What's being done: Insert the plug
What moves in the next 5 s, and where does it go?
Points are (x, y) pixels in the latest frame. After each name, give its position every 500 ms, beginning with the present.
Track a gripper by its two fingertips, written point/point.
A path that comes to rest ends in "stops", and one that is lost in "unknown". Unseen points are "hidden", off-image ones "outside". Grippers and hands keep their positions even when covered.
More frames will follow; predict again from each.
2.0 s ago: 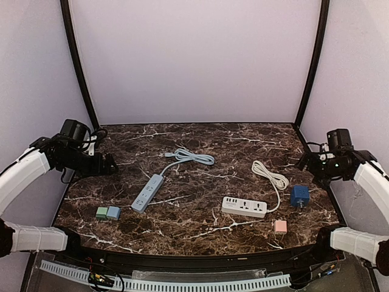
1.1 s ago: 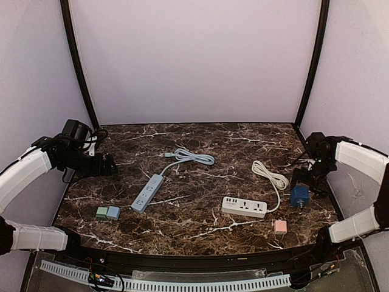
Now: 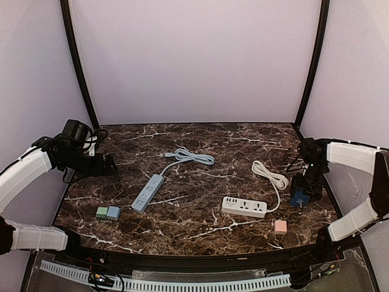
dark blue cube adapter: (300, 196) (297, 190) (279, 157) (236, 138) (209, 147) (201, 148) (202, 147) (203, 142) (202, 125) (197, 120) (189, 116)
robot's left gripper: (96, 173)/(117, 170) (97, 173)/(118, 170) (108, 168)/(126, 162) (129, 145)/(144, 134) (139, 142)/(150, 134) (148, 139)/(150, 134) (160, 136)/(170, 128) (157, 143)/(176, 122) (165, 139)/(179, 110) (166, 134)/(178, 104) (171, 127)/(181, 97)
robot's right gripper: (292, 196)/(309, 201) (293, 193)/(307, 197) (278, 156)/(290, 166) (233, 145)/(246, 149) (208, 152)/(218, 148) (205, 162)/(210, 155) (205, 159)/(215, 151) (204, 151)/(221, 140) (200, 139)/(215, 124) (196, 135)/(210, 119) (187, 130)/(200, 114)

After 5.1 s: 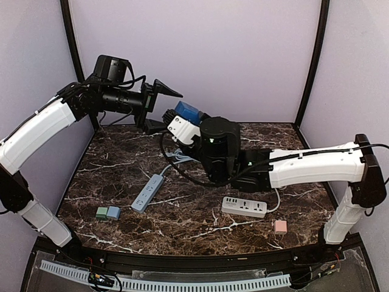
dark blue cube adapter: (188, 115) (185, 116) (184, 119) (184, 121) (178, 126) (157, 121) (148, 126) (138, 135) (148, 166) (148, 169) (145, 170)
robot's left gripper: (172, 127)/(182, 97) (176, 129)/(185, 102) (178, 131)/(186, 107) (179, 130)/(186, 112) (173, 137)/(181, 119) (150, 127)/(155, 108) (142, 134)/(149, 120) (131, 137)/(142, 132) (141, 162)/(151, 167) (142, 164)/(152, 170) (140, 167)/(150, 169)
robot's right gripper: (186, 130)/(199, 114) (185, 131)/(197, 115) (185, 132)/(196, 116) (185, 134)/(197, 117) (184, 148)/(205, 121) (203, 149)/(231, 128) (218, 151)/(248, 137) (226, 158)/(255, 146) (229, 162)/(258, 150) (230, 165)/(258, 153) (229, 167)/(257, 154)

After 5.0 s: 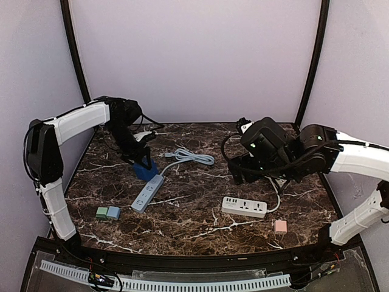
dark blue cube adapter: (145, 170) (144, 175) (144, 178) (145, 178) (145, 178) (145, 178) (145, 179) (145, 180) (146, 181) stops
robot's left gripper: (140, 167)/(150, 169) (139, 173)/(149, 174) (139, 175)/(149, 177) (139, 175)/(148, 177) (139, 175)/(148, 177) (138, 174)/(148, 177) (138, 175)/(148, 177) (138, 177)/(149, 180) (139, 177)/(151, 181) (140, 178)/(152, 182) (140, 179)/(153, 184)
robot's right gripper: (229, 166)/(258, 154) (224, 169)/(253, 157) (222, 170)/(250, 158) (222, 171)/(250, 159) (219, 170)/(248, 158) (214, 170)/(242, 157) (212, 171)/(241, 158) (212, 171)/(240, 158) (214, 171)/(242, 158) stops

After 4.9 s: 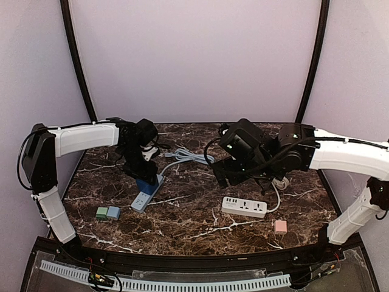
robot's left gripper: (140, 179)/(153, 184) (141, 181)/(153, 186) (141, 182)/(153, 187) (141, 180)/(153, 185) (135, 170)/(155, 178) (121, 161)/(143, 169) (103, 154)/(128, 160) (111, 156)/(133, 158) (119, 156)/(138, 156) (122, 157)/(141, 157) (124, 157)/(142, 156)
robot's right gripper: (215, 172)/(243, 160) (216, 173)/(244, 161) (216, 174)/(244, 162) (216, 174)/(244, 162) (215, 171)/(243, 159) (228, 186)/(257, 179) (252, 210)/(281, 208) (268, 221)/(294, 225) (268, 226)/(289, 230) (270, 227)/(285, 230) (272, 228)/(284, 230)

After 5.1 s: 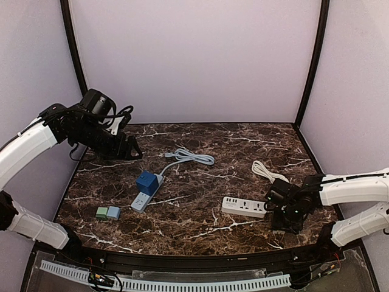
small pink plug: (280, 226) hidden hidden (228, 148) (219, 148) (203, 146) (196, 152) (193, 153) (193, 153) (195, 153) (191, 153)
robot's left gripper: (124, 157)/(142, 156) (126, 155)/(144, 154) (137, 154)/(152, 150) (147, 154)/(159, 148) (159, 148)/(170, 141) (176, 148)/(187, 141) (184, 150)/(196, 144) (189, 154)/(199, 149) (191, 155)/(199, 152) (194, 155)/(199, 152) (190, 154)/(196, 153)
robot's right gripper: (273, 228)/(283, 230) (264, 206)/(275, 207) (245, 173)/(256, 171) (226, 160)/(235, 154) (215, 158)/(222, 149) (200, 157)/(206, 146) (193, 163)/(198, 151) (192, 161)/(198, 149) (192, 162)/(197, 150) (189, 167)/(200, 144) (202, 172)/(218, 145)

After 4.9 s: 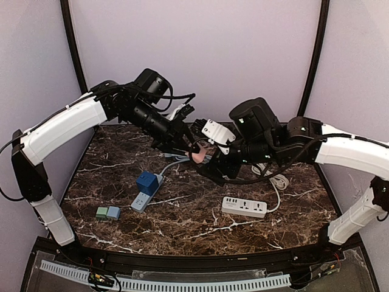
small pink plug: (197, 154) (171, 151) (144, 161) (134, 177) (130, 188) (131, 193) (133, 194) stops
robot's left gripper: (193, 154)/(198, 152) (170, 150)/(175, 150) (140, 160)/(146, 163) (130, 175)/(134, 180) (127, 185)/(131, 189) (128, 190)/(131, 194) (129, 193)/(133, 196) (130, 193)/(135, 196) stops
robot's right gripper: (198, 172)/(214, 145) (210, 174)/(229, 150) (216, 189)/(233, 165) (225, 191)/(242, 168) (226, 189)/(245, 168) (229, 186)/(249, 168) (234, 185)/(256, 168) (235, 186)/(257, 169) (237, 189)/(259, 172) (238, 191)/(260, 174) (239, 192)/(260, 174)

